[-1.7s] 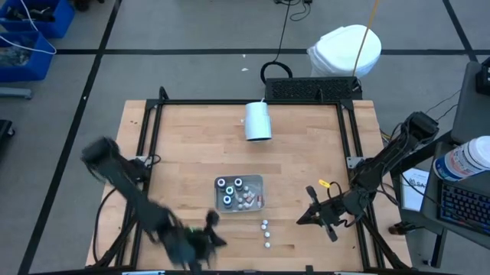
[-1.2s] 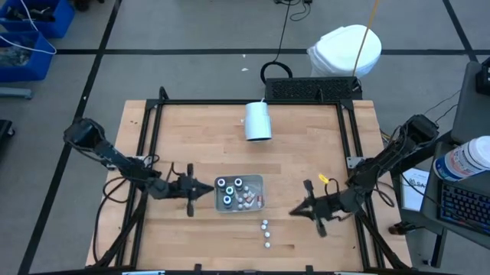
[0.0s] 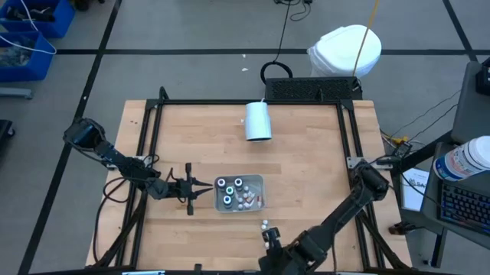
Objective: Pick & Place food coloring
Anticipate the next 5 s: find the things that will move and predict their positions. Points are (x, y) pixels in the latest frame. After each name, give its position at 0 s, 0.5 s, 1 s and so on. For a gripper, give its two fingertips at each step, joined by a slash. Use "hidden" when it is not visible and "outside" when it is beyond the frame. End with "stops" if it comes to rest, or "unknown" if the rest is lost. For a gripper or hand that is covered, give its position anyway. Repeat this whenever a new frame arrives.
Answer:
small white-capped food coloring bottle: (267, 244) hidden hidden hidden hidden hidden hidden hidden hidden hidden (253, 196)
robot's right gripper: (268, 262)/(267, 260) (269, 261)/(262, 251) (270, 258)/(263, 250) (269, 251)/(263, 244) (268, 249)/(266, 246) (250, 250)/(248, 247) (250, 200)/(249, 197) (253, 196)/(252, 194) (252, 198)/(251, 194) (252, 200)/(250, 191) (267, 219)/(266, 217)

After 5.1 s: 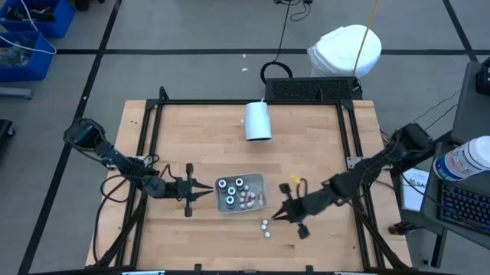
robot's left gripper: (214, 188)/(214, 191) (232, 196)/(232, 196) (272, 224)/(271, 227) (273, 227)/(268, 239) (276, 235)/(269, 248) (274, 233)/(267, 244) (271, 236)/(268, 240) (278, 243)/(276, 246) (269, 206)/(267, 209) (261, 188)/(260, 191) (261, 186)/(260, 189)
robot's right gripper: (271, 220)/(271, 219) (282, 212)/(282, 212) (296, 210)/(296, 210) (301, 205)/(301, 205) stops

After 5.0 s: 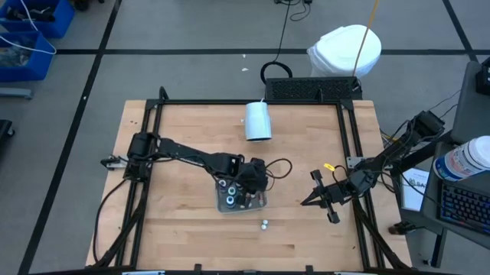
robot's left gripper: (261, 186)/(260, 189) (260, 186)/(259, 188) (266, 179)/(263, 189) (226, 183)/(225, 189) (207, 189)/(207, 190) (195, 181)/(195, 181) (195, 175)/(195, 177) (197, 183)/(197, 185) stops
robot's right gripper: (301, 205)/(301, 205) (301, 205)/(301, 205) (301, 205)/(301, 205) (301, 205)/(301, 205) (301, 206)/(301, 206) (300, 205)/(300, 205) (291, 202)/(291, 202) (263, 227)/(263, 227) (258, 238)/(256, 232) (261, 235)/(257, 226) (264, 233)/(260, 224)

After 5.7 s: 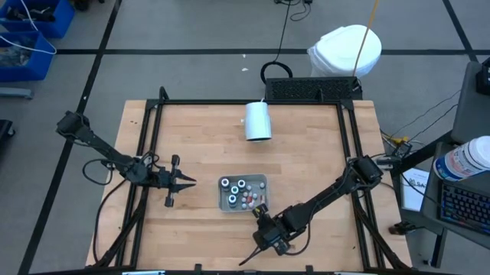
robot's right gripper: (264, 234)/(261, 229) (268, 235)/(264, 229) (268, 234)/(265, 230) (267, 237)/(265, 234) (257, 246)/(255, 244) (250, 222)/(249, 219) (247, 208)/(246, 206) (249, 194)/(248, 191) (252, 189)/(252, 187) stops

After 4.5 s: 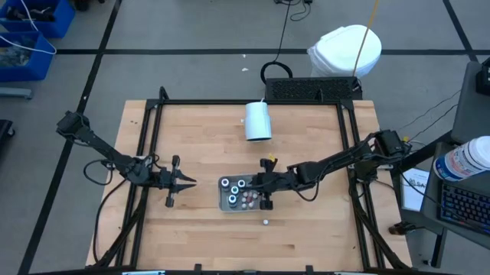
robot's right gripper: (249, 187)/(249, 184) (251, 186)/(251, 184) (250, 188)/(251, 186) (251, 189)/(251, 187) (252, 185)/(253, 178) (268, 213)/(268, 205) (267, 227)/(269, 220) (266, 227)/(269, 217) (263, 229)/(266, 219) (261, 226)/(264, 217) (262, 224)/(263, 221)

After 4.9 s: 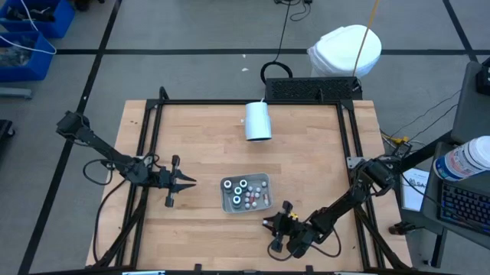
small white-capped food coloring bottle: (265, 222) (261, 215) (254, 198) (253, 193) (254, 189) (255, 187) (255, 186) (255, 185) (255, 186) (255, 188) (255, 190)
robot's right gripper: (262, 224)/(264, 220) (258, 233)/(258, 229) (252, 199)/(253, 196) (252, 187)/(254, 184) (251, 188)/(252, 185) (252, 187)/(253, 184) (251, 185)/(252, 182) (252, 183)/(254, 181) (252, 184)/(254, 180) (250, 187)/(252, 182) (275, 190)/(275, 189)

